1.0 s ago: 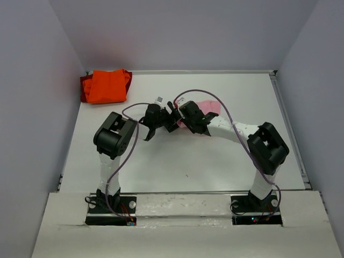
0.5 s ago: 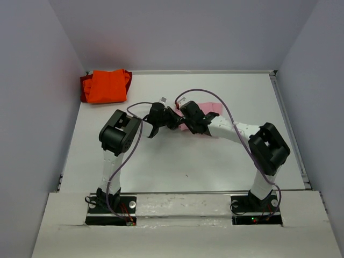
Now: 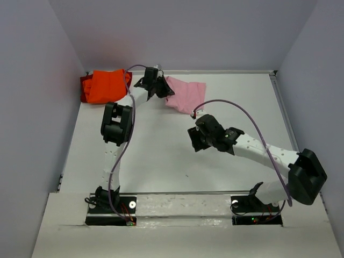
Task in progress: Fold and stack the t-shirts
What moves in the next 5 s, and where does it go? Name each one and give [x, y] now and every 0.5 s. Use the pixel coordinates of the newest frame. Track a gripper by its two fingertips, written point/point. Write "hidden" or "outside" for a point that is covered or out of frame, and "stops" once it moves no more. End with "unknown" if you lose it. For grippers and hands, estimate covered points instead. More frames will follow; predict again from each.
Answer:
pink t-shirt: [186, 95] [156, 91] [140, 85] [137, 82] [128, 79] [124, 75] [123, 71] [119, 75] [114, 80] [110, 83] [106, 84]
robot's left gripper: [173, 93]/[173, 93] [142, 89]/[142, 89] [133, 73]/[133, 73] [136, 71]/[136, 71] [122, 69]/[122, 69] [125, 67]/[125, 67] [119, 60]/[119, 60] [111, 64]/[111, 64] [100, 77]/[108, 72] [91, 79]/[102, 72] [78, 65]/[89, 57]
robot's right gripper: [193, 144]/[202, 140] [192, 151]/[200, 147] [191, 154]/[198, 150] [188, 157]/[196, 153] [187, 160]/[194, 157] [182, 160]/[189, 157] [179, 159]/[186, 156] stops

